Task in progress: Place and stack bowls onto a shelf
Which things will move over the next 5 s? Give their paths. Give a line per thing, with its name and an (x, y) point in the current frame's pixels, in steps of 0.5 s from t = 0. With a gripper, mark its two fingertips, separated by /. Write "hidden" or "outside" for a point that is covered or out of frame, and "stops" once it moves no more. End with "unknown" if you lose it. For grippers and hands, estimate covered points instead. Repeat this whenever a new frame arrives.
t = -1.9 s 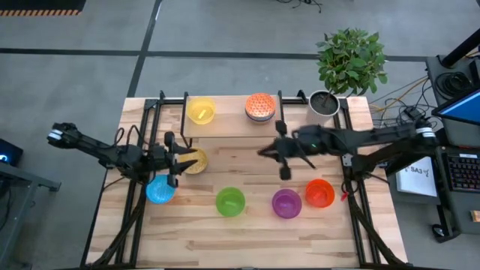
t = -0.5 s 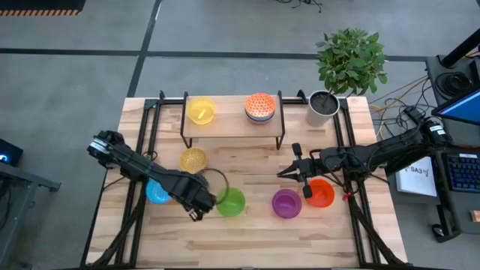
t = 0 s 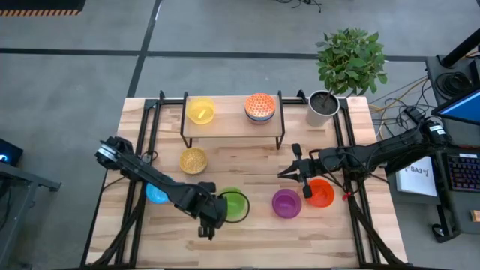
green plastic bowl: (230, 202) (230, 202) (228, 200) (227, 198) (227, 197) (227, 197) (228, 197) (228, 187) (217, 149) (210, 130) (202, 111)
robot's left gripper: (216, 208)/(216, 217) (225, 208)/(223, 218) (224, 213)/(224, 214) (222, 190)/(222, 190) (224, 197)/(223, 201) (226, 207)/(223, 218) (226, 210)/(226, 211) (230, 208)/(230, 208) (212, 150)/(212, 150) (203, 112)/(203, 112) (205, 115)/(205, 115)

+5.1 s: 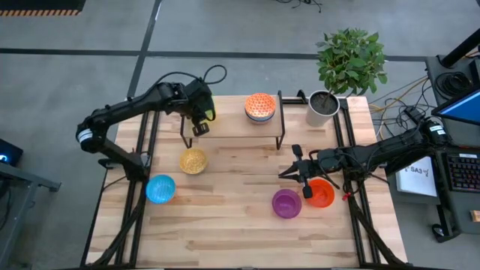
yellow patterned bowl: (193, 160) (193, 160) (193, 160) (193, 160) (193, 160) (193, 160) (193, 160) (198, 164) (209, 173) (220, 182) (228, 189)
robot's left gripper: (205, 115)/(205, 116) (205, 113)/(206, 117) (222, 147)/(222, 152) (218, 180)/(218, 185) (210, 161)/(211, 166) (202, 168)/(203, 172) (198, 171)/(200, 179) (196, 169)/(198, 177) (204, 179)/(204, 180) (229, 202)/(229, 202) (229, 203)/(229, 204)
robot's right gripper: (278, 177)/(278, 177) (279, 177)/(278, 177) (278, 177)/(278, 176) (277, 174)/(277, 174) (274, 178)/(274, 178) (274, 182)/(274, 181) (273, 182)/(273, 182) (273, 182)/(273, 182) (273, 182)/(273, 182) (264, 185)/(264, 185) (259, 193)/(258, 186)

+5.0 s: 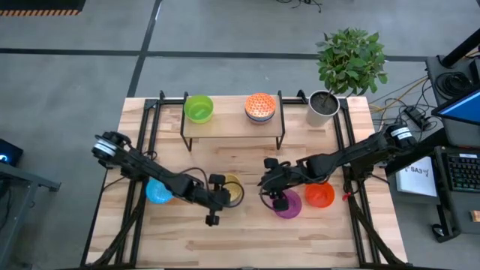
yellow patterned bowl: (228, 189) (229, 191) (228, 191) (229, 188) (232, 183) (243, 144) (261, 102) (264, 98) (263, 103) stops
robot's left gripper: (229, 203)/(229, 204) (229, 200)/(228, 207) (224, 180)/(224, 189) (201, 148)/(206, 156) stops
robot's right gripper: (259, 193)/(258, 186) (254, 195)/(252, 186) (241, 202)/(238, 193) (235, 202)/(233, 196) (234, 198)/(234, 198) (240, 167)/(240, 167) (255, 113)/(255, 112) (258, 113)/(259, 111) (258, 115)/(259, 110) (254, 118)/(254, 115) (254, 113)/(254, 113)

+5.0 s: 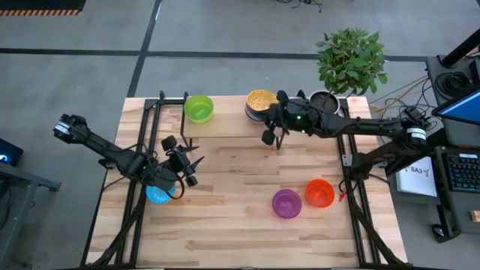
purple plastic bowl: (287, 203) (287, 203) (287, 203) (287, 203) (287, 203) (287, 205) (287, 205) (287, 203) (277, 188) (266, 178) (265, 178)
robot's left gripper: (200, 147)/(204, 156) (204, 154)/(209, 162) (210, 185)/(214, 191) (217, 187)/(220, 195) (221, 187)/(224, 195) (223, 183)/(225, 192) (222, 181)/(225, 189) (231, 183)/(233, 191) (253, 182)/(255, 192) (252, 167)/(257, 176) (257, 169)/(261, 177)
robot's right gripper: (254, 113)/(254, 113) (267, 147)/(267, 147) (273, 178)/(273, 178) (276, 179)/(276, 179) (284, 182)/(285, 177) (285, 188)/(285, 181) (287, 191)/(288, 185) (288, 194)/(289, 189) (275, 175)/(275, 175) (267, 163)/(267, 163) (266, 163)/(266, 163)

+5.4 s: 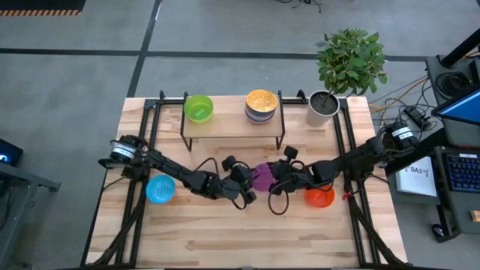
purple plastic bowl: (265, 178) (262, 179) (253, 175) (230, 151) (199, 103) (197, 103) (197, 104) stops
robot's left gripper: (256, 169)/(259, 173) (256, 168)/(256, 168) (250, 164)/(250, 164) (221, 137)/(221, 137) (188, 95)/(188, 95) (185, 95)/(185, 95) (186, 95)/(187, 96) (182, 91)/(187, 93) (188, 101)/(189, 102) (183, 101)/(183, 102) (193, 111)/(193, 111)
robot's right gripper: (266, 164)/(266, 164) (262, 168)/(264, 163) (262, 165)/(266, 156) (275, 165)/(278, 155) stops

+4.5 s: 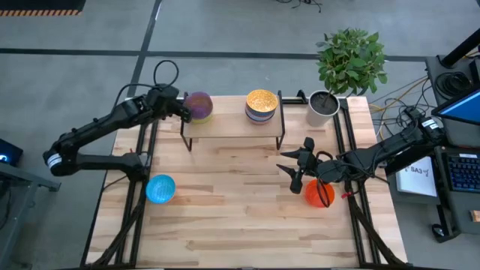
blue patterned bowl: (161, 189) (161, 189) (161, 189) (161, 189) (161, 189) (161, 189) (169, 190) (203, 174) (233, 126) (247, 100) (255, 93)
robot's left gripper: (183, 101)/(183, 102) (193, 111)/(193, 111) (200, 173)/(200, 173) (175, 196)/(175, 196) (171, 195)/(176, 198) (170, 193)/(176, 197) (176, 198)/(177, 198) (209, 194)/(209, 194) (236, 144)/(236, 145) (251, 103)/(251, 103) (255, 103)/(255, 103)
robot's right gripper: (277, 164)/(280, 155) (276, 165)/(279, 156) (274, 167)/(277, 158) (274, 168)/(277, 159) (274, 168)/(277, 159) (274, 168)/(278, 159) (275, 168)/(278, 159) (278, 178)/(280, 168) (293, 210)/(291, 200) (298, 216)/(298, 206) (294, 225)/(293, 214)

